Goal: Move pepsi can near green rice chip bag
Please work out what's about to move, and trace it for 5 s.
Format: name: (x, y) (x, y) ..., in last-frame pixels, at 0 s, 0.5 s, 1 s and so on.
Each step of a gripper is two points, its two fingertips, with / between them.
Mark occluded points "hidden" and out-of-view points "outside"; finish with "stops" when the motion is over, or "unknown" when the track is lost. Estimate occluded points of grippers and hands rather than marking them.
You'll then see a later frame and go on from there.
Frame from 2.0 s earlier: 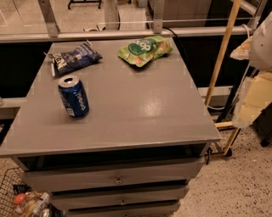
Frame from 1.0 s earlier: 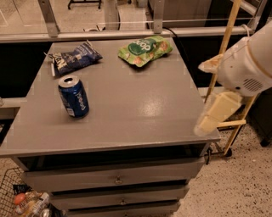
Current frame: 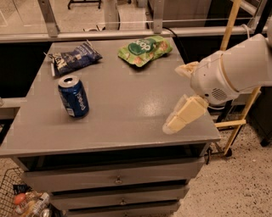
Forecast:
blue pepsi can: (74, 97) (74, 97) (74, 97) (74, 97) (74, 97) (74, 97) (74, 97) (74, 97) (74, 96) (91, 90) (119, 78)
robot gripper: (166, 131)/(176, 70) (140, 133)/(158, 76) (115, 135)/(141, 81) (93, 134)/(126, 84) (77, 130)/(115, 84) (66, 128)/(105, 83) (57, 128)/(96, 85) (59, 120)/(86, 91) (65, 112)/(82, 94) (83, 107)/(100, 88) (110, 96)/(127, 76)

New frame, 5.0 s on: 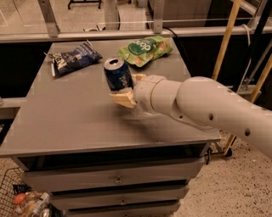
blue pepsi can: (119, 78) (122, 77) (136, 70) (152, 63) (162, 60) (161, 59) (158, 55) (155, 51) stops
robot gripper: (110, 96)/(127, 76) (113, 95)/(130, 75) (127, 86)/(144, 70) (141, 77)/(159, 65) (151, 72)/(167, 61) (150, 71)/(166, 60) (147, 67)/(162, 56) (144, 63)/(160, 53) stops

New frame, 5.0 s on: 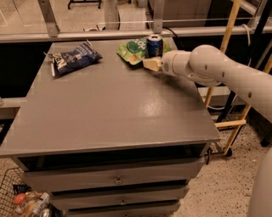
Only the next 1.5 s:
robot gripper: (144, 62)/(159, 52) (139, 66)/(165, 52) (139, 69)/(175, 52) (141, 70)/(181, 52)

